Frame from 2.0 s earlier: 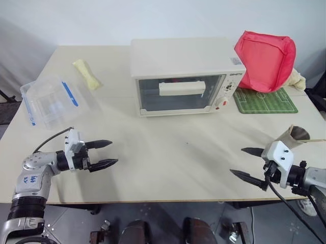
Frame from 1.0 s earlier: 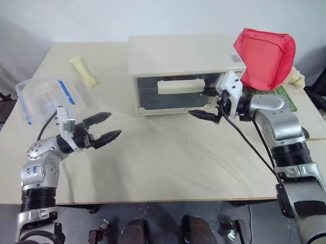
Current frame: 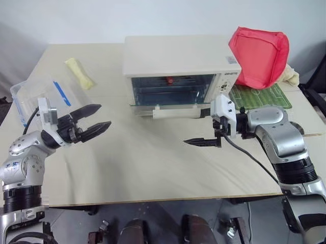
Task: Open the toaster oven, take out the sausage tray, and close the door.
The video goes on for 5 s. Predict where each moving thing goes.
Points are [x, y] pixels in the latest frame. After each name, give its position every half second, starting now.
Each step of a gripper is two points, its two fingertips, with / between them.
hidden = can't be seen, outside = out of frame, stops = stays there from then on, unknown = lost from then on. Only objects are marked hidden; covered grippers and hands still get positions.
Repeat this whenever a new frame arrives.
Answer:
glass oven door with white handle: [173, 107] [175, 111] [179, 115] [182, 120] [178, 129] [176, 131] [174, 131] [173, 131] stops
metal baking tray: [170, 77] [171, 77] [175, 76] [179, 77] [178, 76] [177, 76] [172, 76] [171, 76] stops
red sausage: [169, 77] [170, 77] [174, 77] [178, 77] [176, 77] [176, 76] [171, 76] [169, 76] stops
white toaster oven: [179, 74] [181, 74] [185, 73] [189, 74] [188, 73] [188, 73] [182, 73] [180, 73] stops
left gripper: [101, 105]/[112, 122] [122, 102]/[123, 106] [142, 108]/[143, 110] [149, 116]/[149, 118] [154, 135]/[154, 137] [156, 131]/[156, 134] [144, 123]/[147, 127] [132, 113]/[142, 124] [135, 108]/[145, 121] [143, 103]/[152, 116] [147, 96]/[156, 109]
right gripper: [190, 113]/[183, 141] [190, 119]/[183, 146] [196, 128]/[188, 153] [212, 142]/[206, 165] [218, 117]/[209, 142] [199, 98]/[188, 115] [189, 85]/[180, 100] [182, 81]/[176, 94] [178, 81]/[175, 90] [176, 82]/[175, 87] [175, 83]/[175, 86]

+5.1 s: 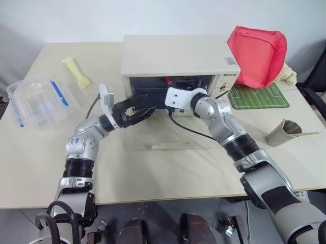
glass oven door with white handle: [171, 132] [169, 132] [166, 131] [166, 131] [165, 130] [165, 130] [167, 130] stops
metal baking tray: [169, 77] [168, 79] [166, 84] [165, 89] [163, 94] [163, 101] [164, 110] [162, 119] [160, 128] [161, 132] [163, 139]
red sausage: [168, 78] [168, 80] [166, 83] [165, 88] [164, 94] [164, 102] [163, 110] [159, 119] [156, 129] [157, 134] [159, 141]
left gripper: [148, 95]/[156, 107] [148, 85]/[158, 96] [148, 83]/[158, 94] [146, 83]/[156, 94] [141, 83]/[150, 93] [133, 90]/[140, 97] [126, 105]/[131, 109] [127, 119]/[128, 121] [133, 125]/[132, 128] [136, 131]/[135, 134] [140, 137]/[138, 139]
right gripper: [175, 83]/[175, 86] [173, 86]/[173, 88] [172, 92]/[172, 95] [172, 99]/[172, 102] [171, 107]/[172, 109] [171, 114]/[172, 117] [172, 123]/[173, 126] [172, 131]/[173, 134] [172, 139]/[174, 143] [173, 141]/[176, 149] [175, 129]/[175, 156]

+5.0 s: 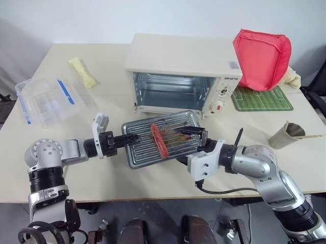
glass oven door with white handle: [168, 131] [169, 131] [170, 130] [172, 130] [172, 131] [171, 131] [171, 131] [171, 129] [171, 120] [175, 92] [172, 91]
metal baking tray: [163, 139] [161, 139] [158, 134] [140, 133] [113, 136] [86, 138] [70, 133] [78, 130] [79, 132] [87, 135] [112, 144]
red sausage: [159, 141] [161, 140] [157, 134] [142, 132] [115, 134] [89, 136] [73, 132] [80, 130] [83, 131] [89, 134] [115, 141]
left gripper: [140, 137]/[138, 139] [140, 137]/[138, 139] [136, 133]/[135, 136] [120, 137]/[120, 140] [96, 146]/[97, 148] [72, 152]/[75, 155] [58, 150]/[61, 152] [66, 146]/[69, 149] [69, 147]/[71, 149] [74, 150]/[77, 152] [95, 154]/[96, 157]
right gripper: [175, 129]/[175, 156] [186, 117]/[181, 148] [201, 115]/[195, 145] [212, 116]/[206, 143] [218, 119]/[213, 143] [221, 124]/[219, 146] [222, 137]/[220, 149] [213, 145]/[213, 147] [197, 132]/[197, 134] [198, 91]/[198, 94] [203, 96]/[203, 99]

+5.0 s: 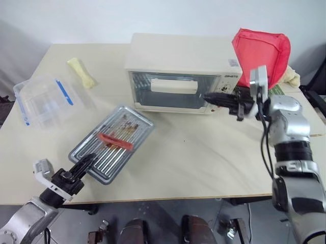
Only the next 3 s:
glass oven door with white handle: [172, 91] [177, 91] [182, 91] [186, 92] [184, 92] [181, 91] [179, 91]
metal baking tray: [112, 144] [151, 141] [167, 143] [181, 148] [183, 148] [180, 146] [179, 145]
red sausage: [115, 141] [149, 142] [171, 142] [195, 146] [203, 146] [202, 144] [201, 144]
white toaster oven: [181, 73] [184, 73] [190, 73] [194, 74] [192, 74] [188, 73] [186, 73]
left gripper: [95, 154]/[96, 157] [129, 143]/[128, 146] [146, 139]/[144, 142] [161, 140]/[159, 142] [154, 131]/[154, 137] [133, 119]/[138, 132] [122, 120]/[127, 140]
right gripper: [203, 96]/[203, 99] [221, 128]/[220, 135] [235, 131]/[234, 150] [248, 138]/[246, 162] [250, 136]/[247, 161] [248, 132]/[245, 157] [247, 131]/[243, 156]

